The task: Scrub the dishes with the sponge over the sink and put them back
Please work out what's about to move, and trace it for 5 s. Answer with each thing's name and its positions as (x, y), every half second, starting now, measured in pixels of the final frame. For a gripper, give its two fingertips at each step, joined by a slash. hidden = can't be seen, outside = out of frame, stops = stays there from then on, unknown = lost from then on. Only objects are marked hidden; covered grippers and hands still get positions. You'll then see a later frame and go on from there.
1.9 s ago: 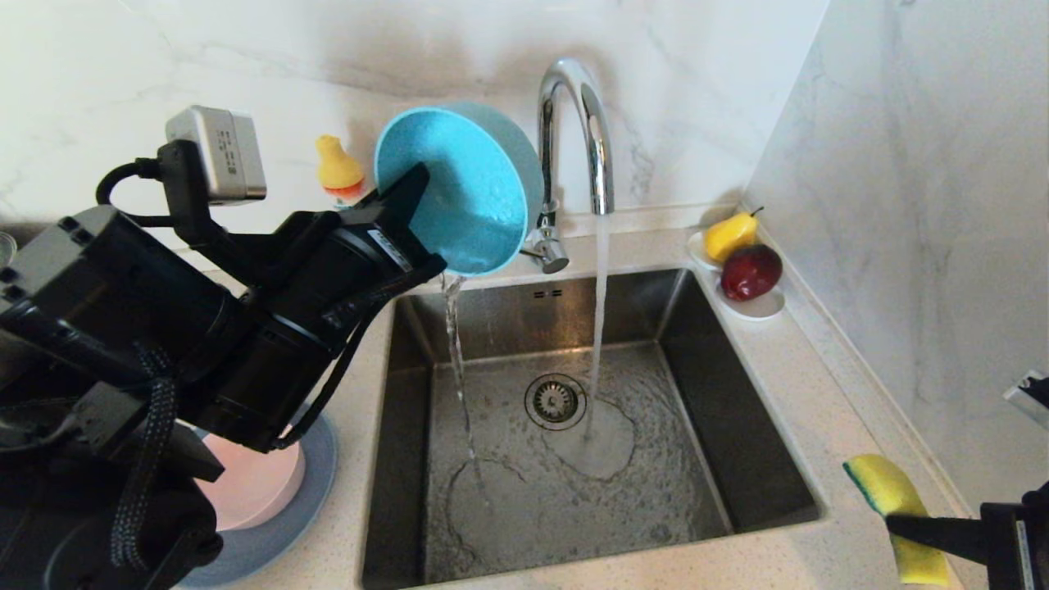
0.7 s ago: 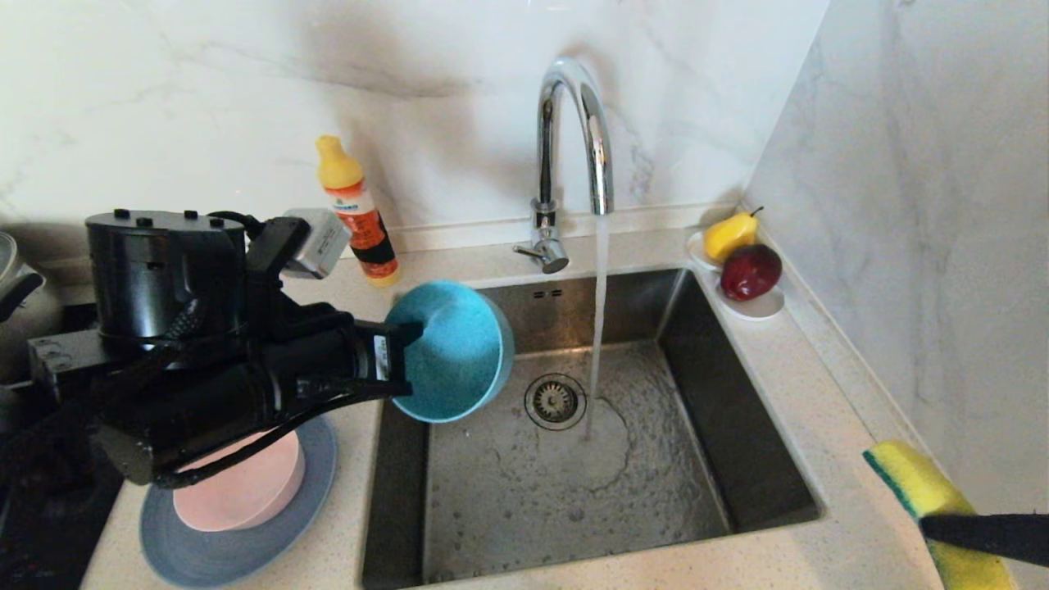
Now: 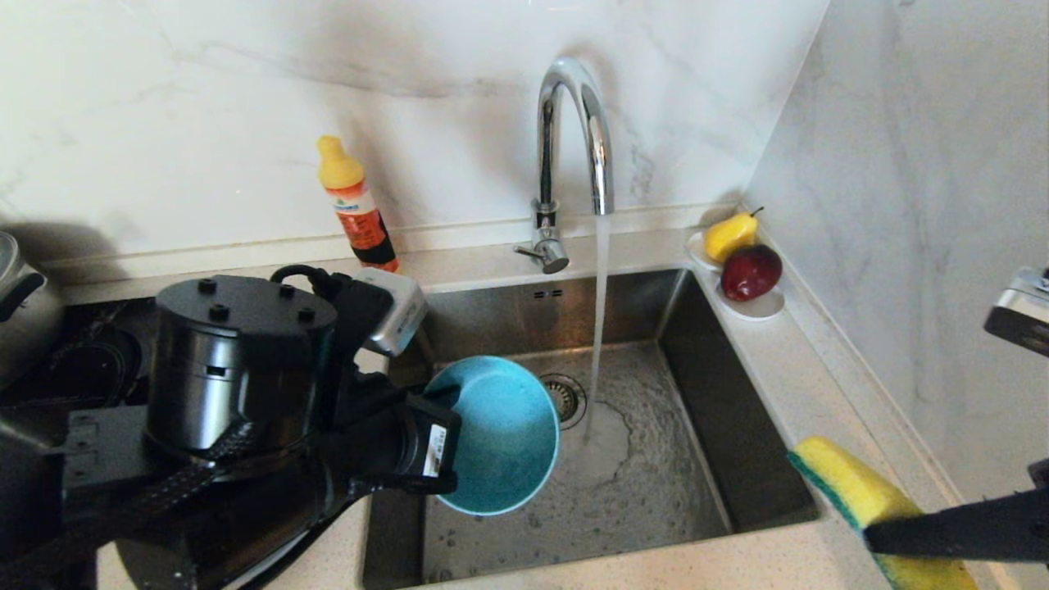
turquoise bowl: (488, 434) (550, 404) (563, 392) (556, 382) (555, 387) (554, 392) (553, 393) (553, 391) (553, 387) (554, 384) (552, 374)
yellow and green sponge: (880, 528) (773, 520) (663, 481) (611, 425) (605, 387) (601, 354) (617, 376) (617, 373) (612, 362) (607, 350) (591, 387)
robot's left gripper: (446, 390)/(449, 391) (498, 361)/(501, 362) (509, 352)/(512, 352) (499, 344)/(502, 345) (495, 349)/(498, 350) (499, 356)/(502, 357) (499, 353)/(502, 354) (497, 339)/(500, 340) stops
robot's right gripper: (871, 534)/(872, 533) (765, 528)/(766, 527) (649, 484)/(650, 484) (608, 426)/(609, 427) (601, 379)/(603, 379) (606, 338)/(607, 339) (627, 360)/(628, 360) (594, 418)/(596, 419) (566, 405)/(567, 405) (600, 350)/(602, 351) (610, 385)/(612, 386)

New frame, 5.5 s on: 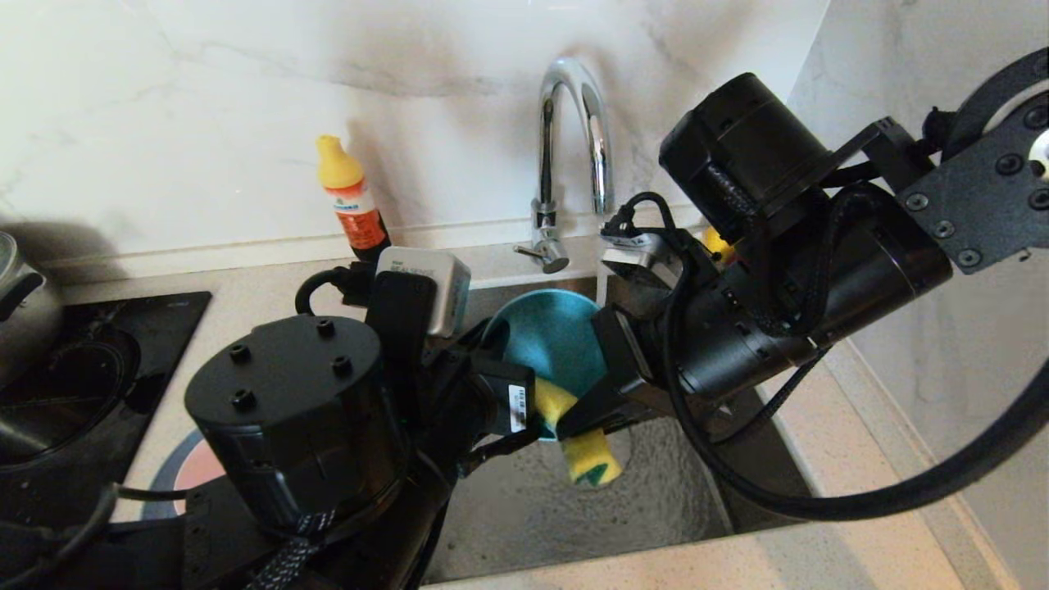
turquoise bowl: (549, 364) (548, 370) (549, 367) (537, 359) (548, 404) (563, 376) (577, 365) (589, 359) (598, 370) (569, 397) (524, 329)
yellow and green sponge: (574, 429) (586, 364) (643, 323) (709, 311) (862, 306) (963, 338) (968, 349) (966, 361) (962, 370) (958, 377) (953, 387)
robot's left gripper: (494, 326)/(497, 327) (493, 331)/(496, 332) (491, 330)/(495, 330) (480, 325)/(483, 325) (500, 380)/(503, 380) (516, 368)/(518, 368) (536, 359)/(538, 359) (546, 354)/(548, 353) (553, 366)/(555, 366) (527, 391)/(529, 390) (475, 328)/(478, 328)
robot's right gripper: (566, 429)/(568, 429) (583, 363)/(584, 364) (646, 322)/(648, 323) (702, 311)/(703, 312) (859, 307)/(860, 309) (952, 341)/(953, 343) (955, 350)/(956, 352) (954, 363)/(955, 365) (950, 371)/(950, 373) (947, 377)/(948, 378) (936, 379)/(937, 381)

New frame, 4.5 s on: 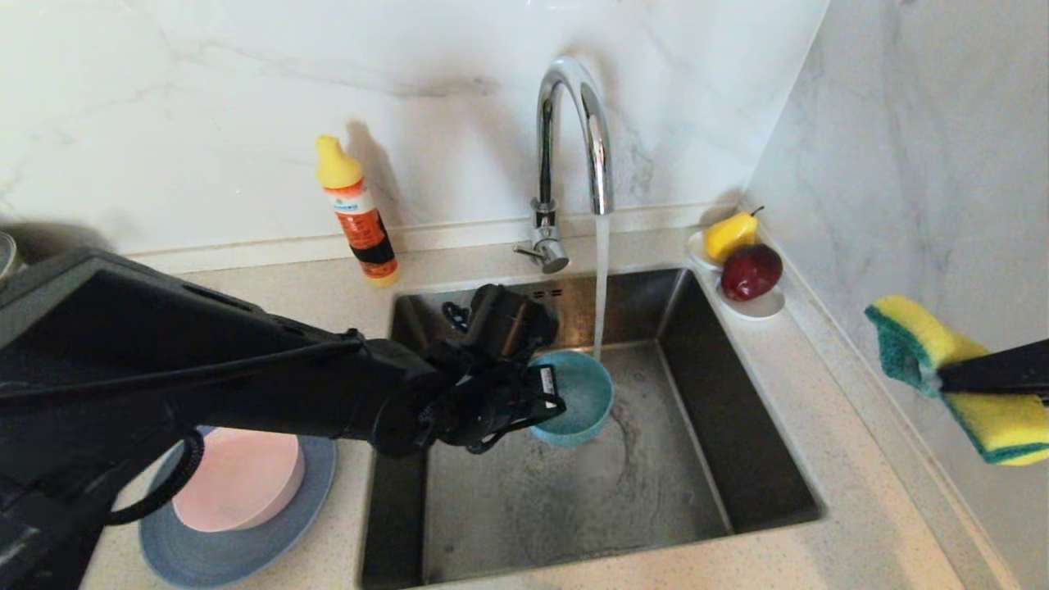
turquoise bowl: (567, 398) (521, 324) (475, 250) (437, 187) (431, 173) (422, 151) (406, 113) (386, 97) (350, 173) (224, 263) (126, 325)
yellow and green sponge: (957, 377) (953, 388) (949, 399) (942, 408) (925, 405) (911, 405) (905, 411) (904, 415) (927, 408) stops
robot's left gripper: (523, 389)/(525, 389) (472, 322)/(474, 322) (417, 224)/(420, 224) (379, 163)/(382, 163) (377, 155)/(380, 155) (363, 133)/(366, 133) (337, 65)/(340, 64) (338, 68)/(341, 68) (350, 201)/(353, 200) (160, 281)/(163, 280) (33, 365)/(36, 363)
robot's right gripper: (945, 378)/(946, 379) (937, 380)/(937, 382) (935, 394)/(935, 396) (929, 410)/(929, 411) (903, 404)/(904, 405) (897, 405)/(897, 406) (888, 421)/(889, 422) (889, 413)/(890, 414) (915, 405)/(916, 406) (926, 402)/(926, 403) (911, 419)/(911, 420)

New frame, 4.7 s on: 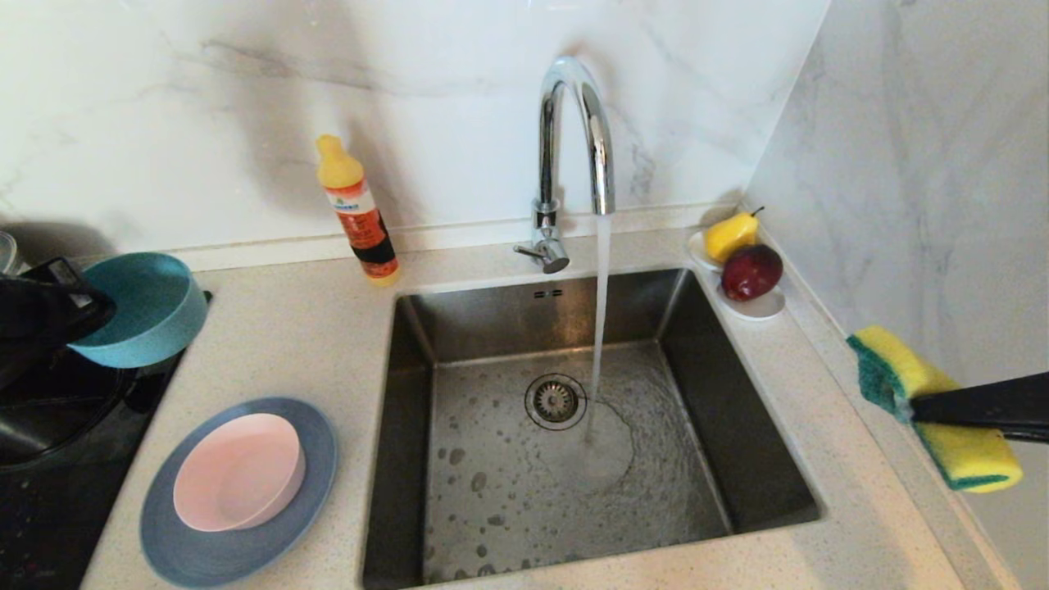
turquoise bowl: (136, 310) (117, 338) (98, 367) stops
yellow and green sponge: (931, 408) (929, 415) (928, 423) (925, 429) (922, 434) (924, 440) (929, 437) (932, 439) (935, 444) stops
robot's left gripper: (78, 329)/(81, 328) (31, 385)/(34, 383) (49, 397)/(51, 396) (44, 411)/(65, 394) outside/(26, 318) (13, 380)/(58, 358) (109, 506)/(124, 500) (116, 535)/(194, 503) (150, 530)/(239, 487) (167, 512)/(259, 466) (162, 508)/(256, 464)
robot's right gripper: (919, 408)/(919, 409) (909, 423)/(910, 424) (912, 421)/(912, 422) (914, 425)/(914, 426) (907, 431)/(907, 432) (910, 439)/(910, 441) (913, 437)/(914, 438) (916, 441)/(917, 442) (921, 442)/(922, 444) stops

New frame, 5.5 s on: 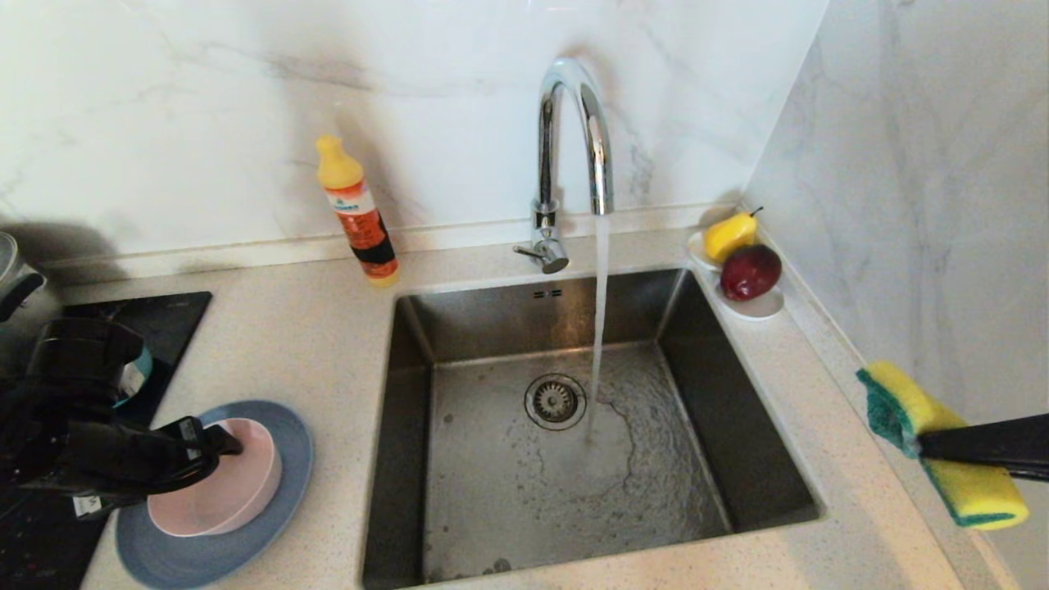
pink bowl: (215, 477) (210, 482) (210, 489) (210, 487) (213, 478) (216, 451) (193, 431) (179, 409) (263, 420) (378, 422) (475, 395)
robot's left gripper: (138, 500)/(234, 455) (133, 510)/(230, 463) (143, 516)/(237, 461) (151, 514)/(243, 459) (167, 497)/(211, 470) (181, 487)/(184, 485) (148, 462)/(149, 461) (124, 436)/(125, 435) (215, 435)/(217, 435) (376, 422)/(377, 422) (497, 404)/(498, 404)
robot's right gripper: (924, 443)/(924, 445) (925, 439)/(925, 440) (927, 443)/(927, 445) (927, 445)/(928, 447) (926, 441)/(927, 442) (926, 445)/(927, 446) (924, 446)/(924, 448) (921, 447)/(922, 448) (926, 448)/(926, 449) (932, 440)/(932, 441) (947, 437)/(947, 438)

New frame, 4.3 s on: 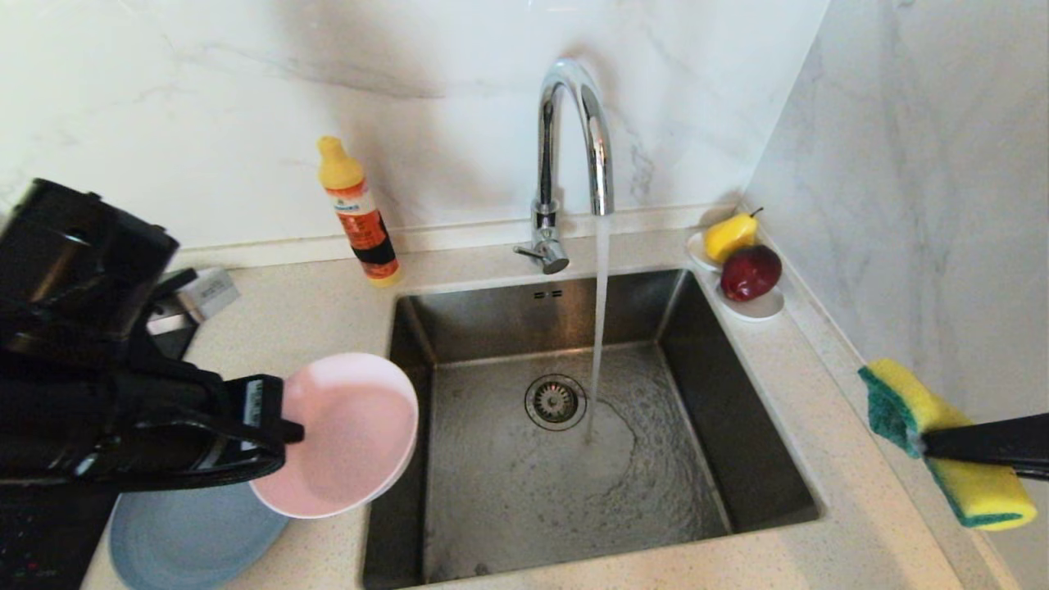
pink bowl: (333, 434) (430, 407) (527, 380) (605, 358) (605, 351) (600, 349) (554, 318) (510, 304) (479, 227) (446, 157) (463, 218)
yellow and green sponge: (946, 442) (954, 436) (962, 430) (968, 424) (964, 424) (959, 428) (956, 433) (949, 446) (926, 455) (909, 463) (914, 460)
robot's left gripper: (294, 436)/(295, 436) (448, 421)/(449, 421) (530, 380)/(531, 379) (561, 367)/(562, 367) (561, 360)/(562, 360) (559, 361)/(560, 360) (505, 327)/(506, 327) (457, 303)/(458, 303) (435, 221)/(437, 221) (399, 144)/(400, 144) (411, 171)/(412, 171)
robot's right gripper: (929, 442)/(929, 443) (941, 438)/(941, 440) (952, 433)/(952, 434) (955, 423)/(955, 425) (950, 424)/(950, 425) (945, 426)/(946, 427) (943, 430)/(943, 431) (936, 446)/(936, 447) (911, 459)/(912, 460) (895, 461)/(896, 462) (901, 464)/(901, 465)

